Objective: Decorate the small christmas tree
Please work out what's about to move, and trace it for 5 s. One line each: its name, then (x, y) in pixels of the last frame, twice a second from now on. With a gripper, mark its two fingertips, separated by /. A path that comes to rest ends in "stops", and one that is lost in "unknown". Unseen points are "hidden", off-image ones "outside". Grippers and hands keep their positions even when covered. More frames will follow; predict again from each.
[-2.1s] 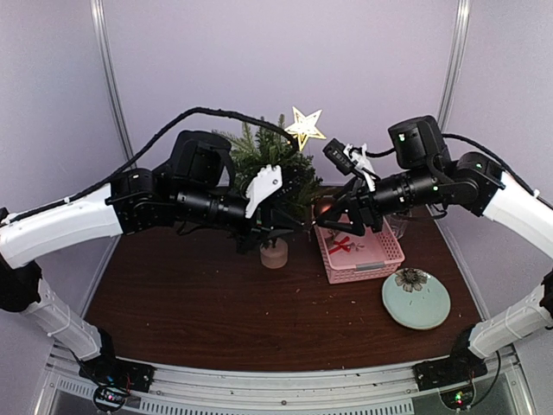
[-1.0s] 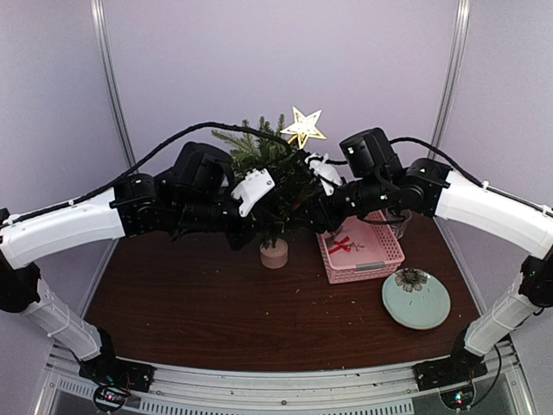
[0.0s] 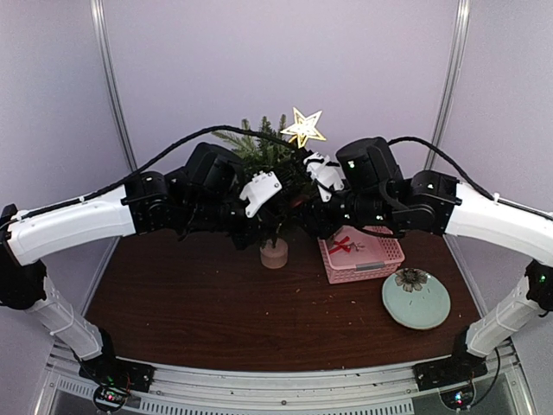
copper ball ornament: (300, 206) (302, 211) (303, 214) (304, 214) (314, 210) (324, 206) (321, 206) stops
robot's left gripper: (274, 221)/(274, 221) (271, 222)/(271, 222) (269, 221)/(269, 221) (271, 223)/(271, 223) (277, 220)/(277, 220) (293, 213)/(293, 213) (293, 210)/(293, 210) (290, 211)/(290, 211) (288, 214)/(288, 214) (287, 210)/(287, 210) (283, 205)/(291, 217)
robot's right gripper: (289, 215)/(305, 204) (289, 221)/(306, 211) (289, 222)/(308, 214) (288, 223)/(307, 215) (302, 215)/(321, 208) (313, 210)/(332, 203) (311, 211)/(330, 205) (306, 214)/(325, 208) (303, 217)/(321, 211) stops

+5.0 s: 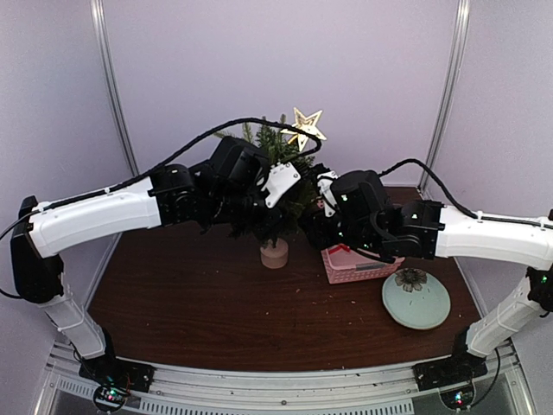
copper ball ornament: (318, 206) (303, 239) (305, 237) (300, 238) (303, 239) (302, 239) (302, 239) (302, 239) (302, 239) (302, 239) hidden
burlap bow: hidden hidden hidden (334, 233) (334, 233) (334, 233) (339, 235) (349, 218) (348, 235) (314, 272) (237, 302)
robot's left gripper: (282, 204)/(291, 217) (266, 203)/(280, 223) (253, 198)/(270, 220) (210, 170)/(231, 177) (207, 174)/(227, 178) (207, 173)/(228, 177) (206, 172)/(227, 177) (189, 173)/(210, 178) (179, 196)/(199, 199) (176, 222)/(193, 221) (146, 236)/(163, 231)
robot's right gripper: (301, 221)/(319, 215) (309, 224)/(334, 215) (331, 217)/(356, 209) (367, 219)/(383, 217) (342, 222)/(353, 222) (334, 227)/(346, 227) (342, 230)/(342, 230) (356, 204)/(356, 204) (356, 218)/(356, 218) (312, 263)/(312, 263) (234, 291)/(234, 291)

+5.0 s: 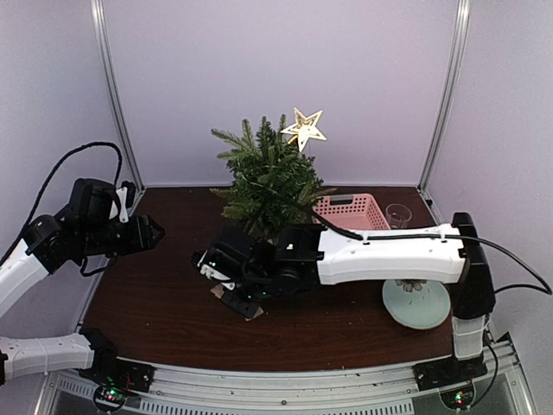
copper ball ornament: hidden (302, 239) hidden hidden (302, 239) (302, 239) (302, 239) (303, 238) (306, 237) (316, 232) (318, 232)
burlap bow: (237, 302) (216, 313) (217, 312) (217, 311) (218, 307) (221, 301) (222, 299) (222, 300) (221, 302) (211, 297) (202, 227)
robot's left gripper: (146, 236)/(163, 231) (140, 241)/(158, 235) (162, 275)/(177, 271) (196, 322)/(201, 321) (210, 303)/(214, 301) (212, 288)/(222, 287) (214, 297)/(222, 300) (216, 300)/(220, 303) (222, 306)/(224, 308) (209, 311)/(209, 311) (203, 237)/(203, 237)
robot's right gripper: (234, 291)/(234, 291) (203, 299)/(217, 283) (221, 281)/(242, 257) (286, 273)/(303, 248) (323, 241)/(341, 223) (333, 245)/(351, 228) (336, 246)/(353, 229) (337, 244)/(355, 229) stops

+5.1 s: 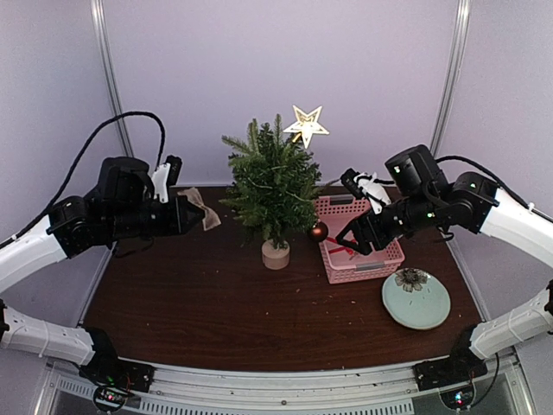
burlap bow: (200, 207) (227, 189) (228, 200) (228, 205) (228, 201) (228, 203) (238, 193) (241, 200) (241, 198) (237, 196) (237, 196)
robot's left gripper: (204, 214)/(204, 214) (230, 191)/(230, 191) (232, 205)/(232, 205) (228, 211)/(228, 211) (231, 207)/(231, 207) (230, 212)/(230, 212) (238, 196)/(238, 196) (244, 206)/(244, 206) (232, 205)/(241, 204) (210, 220)/(226, 218) (205, 234)/(220, 232)
robot's right gripper: (338, 240)/(355, 227) (338, 240)/(355, 227) (339, 239)/(356, 226) (339, 239)/(357, 226) (339, 239)/(357, 226) (339, 239)/(357, 226) (339, 239)/(357, 226) (338, 239)/(357, 226) (338, 239)/(357, 226) (339, 237)/(357, 225) (348, 189)/(367, 187)

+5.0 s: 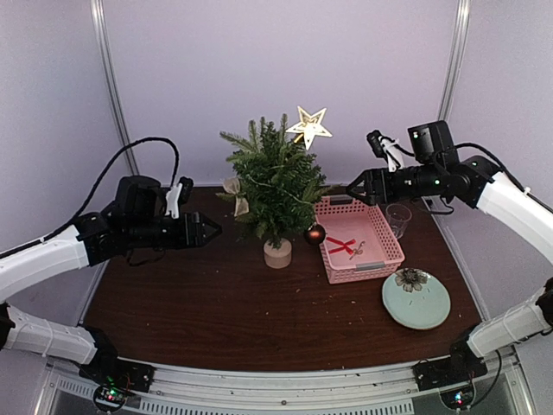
copper ball ornament: (314, 234) (314, 234) (314, 234) (314, 234) (314, 234) (314, 234) (300, 238) (280, 243) (256, 242) (237, 237) (231, 229)
burlap bow: (237, 196) (237, 196) (237, 196) (237, 196) (237, 196) (237, 196) (233, 193) (226, 190) hidden hidden hidden
gold star topper: (309, 126) (309, 126) (309, 126) (309, 126) (309, 126) (309, 126) (304, 130) (297, 134) (287, 138) (276, 139) (269, 137)
robot's left gripper: (205, 232)/(220, 230) (227, 264)/(241, 263) (239, 246)/(245, 245) (234, 234)/(234, 234) (225, 232)/(232, 231) (241, 238)/(244, 238) (233, 234)/(233, 234) (227, 222)/(227, 222) (225, 215)/(225, 215) (226, 207)/(226, 207) (230, 200)/(230, 200)
robot's right gripper: (347, 191)/(367, 189) (347, 176)/(363, 182) (341, 175)/(355, 183) (341, 177)/(356, 185) (341, 178)/(356, 186) (340, 177)/(356, 185) (340, 178)/(355, 186) (335, 173)/(348, 181) (331, 176)/(343, 186) (328, 178)/(339, 188) (320, 182)/(326, 189)

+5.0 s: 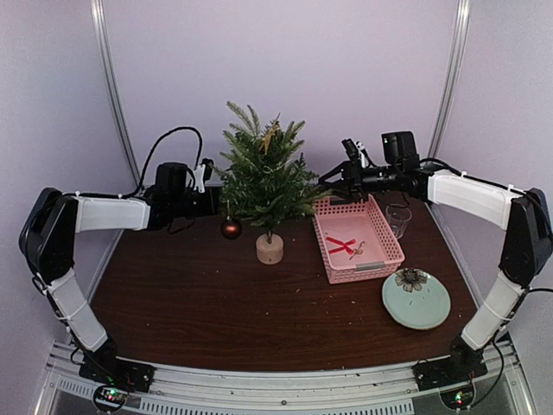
copper ball ornament: (231, 228) (230, 225) (226, 222) (223, 217) stops
gold berry sprig: (357, 250) (357, 250) (357, 250) (357, 250) (357, 250) (357, 250) (357, 250) (358, 250) (360, 240) (358, 202) (344, 165)
robot's left gripper: (230, 200)/(230, 200) (228, 198)/(232, 197) (213, 189)/(228, 187) (197, 195)/(219, 190) (172, 200)/(198, 195) (169, 212)/(195, 205) (169, 214)/(195, 207) (166, 213)/(193, 205) (164, 211)/(192, 204) (164, 204)/(192, 199) (166, 169)/(186, 173)
robot's right gripper: (319, 182)/(325, 190) (313, 189)/(316, 192) (312, 198)/(313, 199) (310, 196)/(316, 203) (362, 178)/(374, 186) (369, 234)/(381, 236) (359, 239)/(371, 241) (357, 244)/(366, 245) (360, 237)/(360, 237) (365, 191)/(365, 191) (342, 156)/(342, 156)

